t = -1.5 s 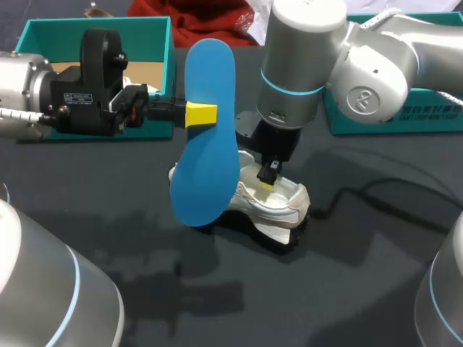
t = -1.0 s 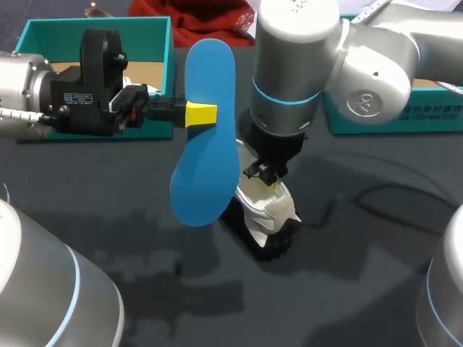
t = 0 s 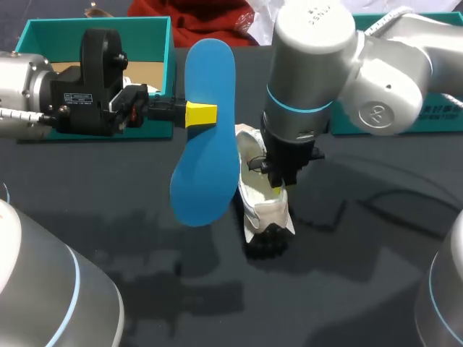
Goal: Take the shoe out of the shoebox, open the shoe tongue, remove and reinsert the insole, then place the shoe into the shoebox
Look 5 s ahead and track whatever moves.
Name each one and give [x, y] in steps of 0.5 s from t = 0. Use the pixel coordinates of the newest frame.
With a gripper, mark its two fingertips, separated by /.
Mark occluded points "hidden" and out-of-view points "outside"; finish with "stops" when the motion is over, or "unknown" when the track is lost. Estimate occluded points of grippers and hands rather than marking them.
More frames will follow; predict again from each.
white sneaker: [259, 189] [263, 192] [266, 195] [266, 199] [264, 203] stops
blue and black insole: [206, 136] [206, 136] [206, 136] [206, 136] [206, 136] [206, 136] [206, 136] [206, 128] [207, 106] [212, 86] [219, 93]
robot's left gripper: [216, 113]/[216, 114] [216, 113]/[216, 114] [216, 113]/[216, 114] [216, 113]/[216, 114] [216, 113]/[216, 114] [216, 113]/[216, 114] [216, 113]/[216, 114] [216, 112]/[216, 113] [214, 97]/[214, 100] [222, 86]/[222, 89] [225, 97]/[225, 100]
robot's right gripper: [277, 192]/[279, 191] [284, 197]/[286, 197] [286, 202]/[288, 202] [283, 209]/[285, 209] [281, 215]/[283, 215] [275, 217]/[287, 217] [260, 196]/[298, 196] [273, 181]/[311, 182] [286, 145]/[316, 158] [289, 133]/[315, 152] [290, 123]/[311, 145]

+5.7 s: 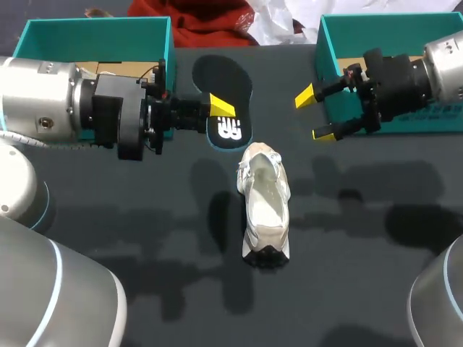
blue and black insole: [224, 102] [233, 112] [239, 116] [251, 115] [257, 116] [259, 120] [260, 118] [261, 124] [262, 132] [261, 140] [261, 147]
robot's left gripper: [234, 116]/[233, 119] [243, 131]/[243, 133] [250, 133]/[250, 135] [262, 132]/[262, 134] [268, 133]/[267, 134] [269, 137]/[269, 139] [270, 138]/[270, 140] [259, 121]/[255, 141] [226, 111]/[216, 144] [222, 113]/[212, 145] [233, 90]/[208, 126]
robot's right gripper: [296, 106]/[311, 134] [294, 88]/[301, 121] [288, 84]/[294, 118] [263, 90]/[270, 123] [258, 101]/[262, 126] [259, 108]/[260, 122] [260, 116]/[260, 118] [263, 122]/[263, 124] [263, 134]/[263, 136] [263, 136]/[263, 137] [261, 147]/[261, 149]

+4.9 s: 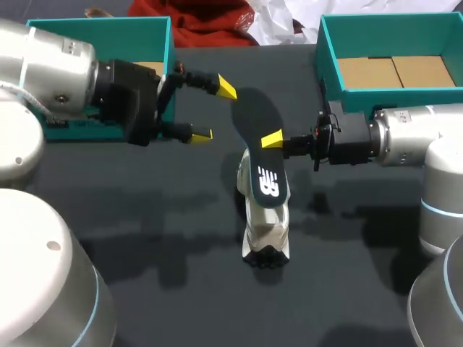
robot's left gripper: [233, 96]/[211, 132] [239, 85]/[210, 119] [260, 61]/[222, 92] [288, 63]/[242, 83] [299, 75]/[249, 82] [306, 78]/[257, 81] [292, 81]/[242, 89] [263, 85]/[217, 105] [254, 87]/[216, 118] [239, 99]/[207, 131] [225, 104]/[206, 138]

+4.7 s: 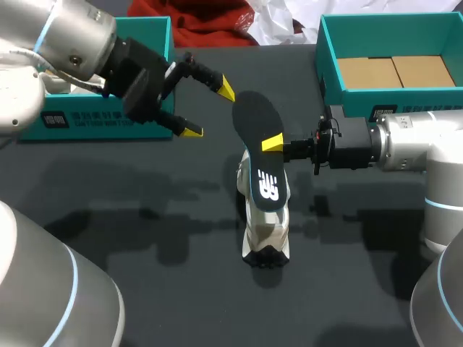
blue and black insole: [261, 150] [261, 150] [261, 150] [256, 155] [252, 158] [252, 159] [251, 160] [246, 171] [231, 193] [223, 211] [228, 223]
robot's left gripper: [230, 101]/[203, 133] [229, 111]/[212, 144] [227, 119]/[221, 152] [245, 129]/[242, 154] [252, 137]/[250, 148] [257, 139]/[255, 146] [258, 143]/[258, 145] [249, 150]/[249, 152] [239, 182]/[238, 184] [229, 188]/[228, 191] [235, 204]/[234, 206]
robot's right gripper: [261, 148]/[261, 150] [261, 148]/[261, 150] [261, 148]/[261, 150] [255, 154]/[255, 156] [252, 156]/[252, 158] [252, 157]/[252, 159] [252, 158]/[252, 160] [275, 154]/[272, 174] [287, 169]/[288, 187] [290, 178]/[298, 189] [306, 205]/[315, 199]

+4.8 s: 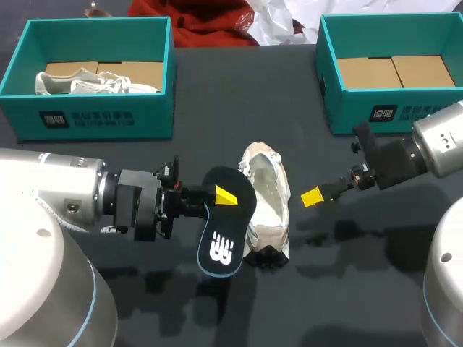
blue and black insole: [226, 220] [230, 227] [233, 233] [237, 235] [243, 232] [249, 229] [257, 216] [266, 213] [269, 212] [273, 211] [277, 210]
robot's left gripper: [235, 205]/[235, 207] [234, 207]/[234, 210] [244, 227]/[243, 230] [247, 232]/[246, 236] [258, 231]/[258, 234] [259, 228]/[258, 231] [265, 215]/[264, 218] [273, 216]/[273, 219] [275, 215]/[275, 218] [280, 215]/[280, 218] [285, 213]/[285, 216]
robot's right gripper: [303, 204]/[312, 202] [306, 206]/[315, 200] [315, 230]/[314, 210] [309, 245]/[315, 214] [302, 245]/[314, 214] [304, 246]/[314, 213] [294, 245]/[298, 209] [290, 242]/[293, 207] [293, 240]/[294, 204] stops

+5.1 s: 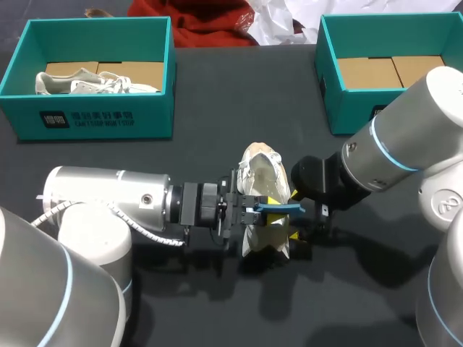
blue and black insole: [278, 210] [279, 209] [274, 208] [267, 209] [264, 207] [262, 206] [262, 206] [263, 207] [265, 210] stops
robot's left gripper: [286, 213]/[286, 216] [288, 212]/[288, 215] [281, 212]/[281, 215] [275, 212]/[275, 214] [271, 209]/[271, 212] [267, 207]/[267, 210] [266, 208]/[266, 210] [268, 204]/[268, 213] [268, 201]/[269, 214] [271, 202]/[272, 214] [275, 208]/[275, 211]

